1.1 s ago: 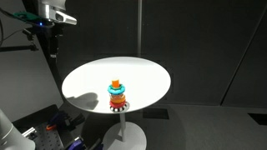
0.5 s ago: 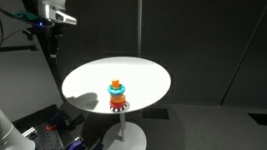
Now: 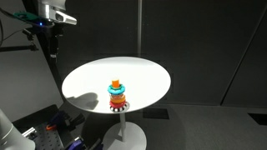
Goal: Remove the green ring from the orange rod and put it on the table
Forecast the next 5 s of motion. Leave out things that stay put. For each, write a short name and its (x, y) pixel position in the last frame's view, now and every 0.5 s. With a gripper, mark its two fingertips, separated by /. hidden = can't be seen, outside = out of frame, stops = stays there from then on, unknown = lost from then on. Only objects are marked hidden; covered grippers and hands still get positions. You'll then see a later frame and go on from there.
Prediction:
gripper: (53, 63)/(53, 58) (56, 62)/(56, 57) (70, 64)/(69, 58) (85, 69)/(83, 64) (97, 75)/(96, 69) (105, 81)/(103, 74) (106, 81)/(104, 74) (110, 84)/(108, 76) (113, 88)/(111, 80) (115, 91)/(114, 83) (116, 90)/(115, 84)

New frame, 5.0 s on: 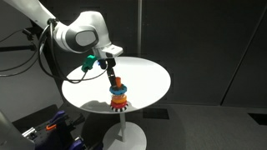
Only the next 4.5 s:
green ring: (118, 87) (118, 85) (116, 74) (108, 69) (99, 78) (94, 89) (91, 97) stops
gripper: (116, 90)/(115, 84) (117, 89)/(116, 83) (114, 78)/(113, 72) (106, 72)/(105, 67) (97, 81)/(96, 76) (95, 91)/(93, 86) (93, 95)/(91, 88) (89, 91)/(87, 86) (89, 81)/(86, 76) (90, 76)/(87, 72)

